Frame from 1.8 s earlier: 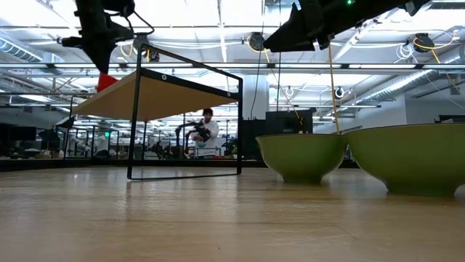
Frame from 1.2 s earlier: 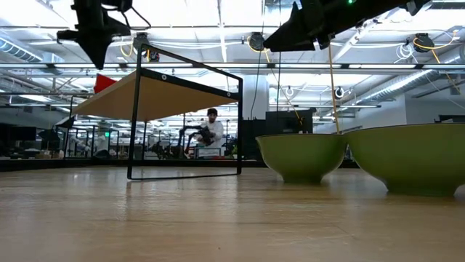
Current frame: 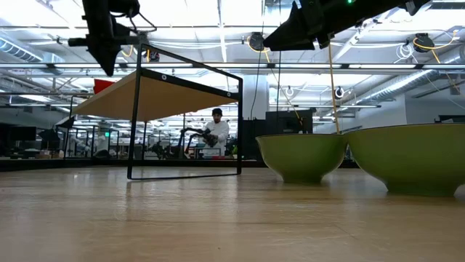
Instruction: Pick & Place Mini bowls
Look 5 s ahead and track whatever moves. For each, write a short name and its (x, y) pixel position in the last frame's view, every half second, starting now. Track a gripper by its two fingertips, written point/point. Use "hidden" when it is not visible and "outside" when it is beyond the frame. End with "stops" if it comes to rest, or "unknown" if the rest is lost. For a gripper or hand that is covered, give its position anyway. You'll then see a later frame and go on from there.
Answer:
robot's left gripper: (111, 76)/(111, 76) (109, 84)/(110, 84) (112, 81)/(113, 81) (113, 83)/(113, 83) (108, 97)/(109, 97) (120, 93)/(120, 93) (125, 95)/(127, 95) (134, 10)/(135, 8) outside stops
robot's right gripper: (265, 44)/(271, 48) (265, 44)/(271, 48) (265, 44)/(271, 48) (265, 45)/(271, 48) (265, 44)/(271, 48) (265, 44)/(271, 48) (266, 40)/(272, 45) outside outside/(396, 12) outside outside

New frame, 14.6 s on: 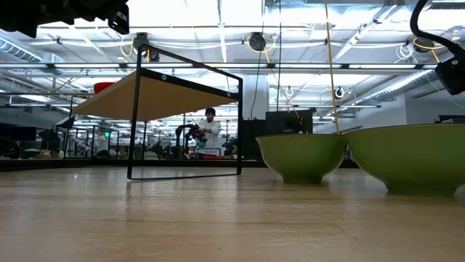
red mini bowl: hidden hidden hidden (307, 13) (283, 12) (264, 14) (251, 18) (249, 21) (223, 21) (166, 22) (128, 32)
robot's left gripper: outside outside outside outside (199, 11)/(201, 9) (230, 13)/(241, 23) (223, 8)/(234, 19) (226, 9)/(231, 14) (215, 9)/(216, 10) (139, 4)/(139, 4) (100, 14)/(100, 14)
robot's right gripper: outside outside (435, 70)/(435, 70) (320, 10)/(320, 10) (296, 13)/(296, 13) (273, 19)/(273, 19) (271, 22)/(271, 22) (270, 28)/(270, 28) (256, 49)/(260, 49) (252, 87)/(256, 85) (254, 89)/(258, 88)

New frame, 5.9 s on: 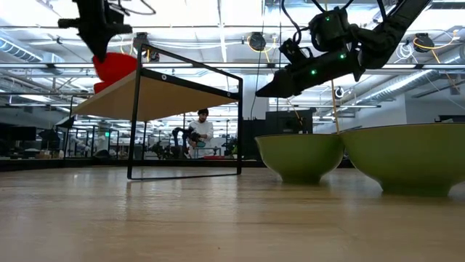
red mini bowl: (115, 68) (114, 74) (113, 79) (112, 81) (113, 83) stops
robot's left gripper: (103, 63)/(103, 63) (105, 76)/(105, 76) (102, 77)/(107, 78) (105, 59)/(116, 62) (110, 66)/(110, 66) (110, 72)/(110, 72) (119, 81)/(120, 81) (145, 63)/(146, 62) (154, 79)/(154, 79) (149, 72)/(149, 72) (147, 83)/(148, 83)

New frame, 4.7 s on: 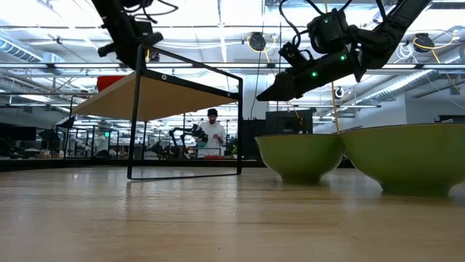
white patterned mini bowl: hidden hidden hidden hidden hidden hidden hidden hidden (301, 149) hidden (275, 128)
robot's left gripper: (146, 77)/(147, 77) (148, 71)/(149, 71) (179, 20)/(179, 20) (189, 10)/(189, 10) (186, 37)/(191, 37) (191, 47)/(197, 49) (191, 52)/(196, 53) stops
robot's right gripper: (258, 97)/(262, 96) (257, 97)/(262, 96) (258, 99)/(262, 98) (278, 119)/(280, 120) (318, 124)/(326, 125) (320, 143)/(331, 145) (322, 150)/(332, 152) (319, 150)/(321, 150) (320, 158)/(326, 159) (309, 153)/(317, 156) (300, 146)/(300, 146)

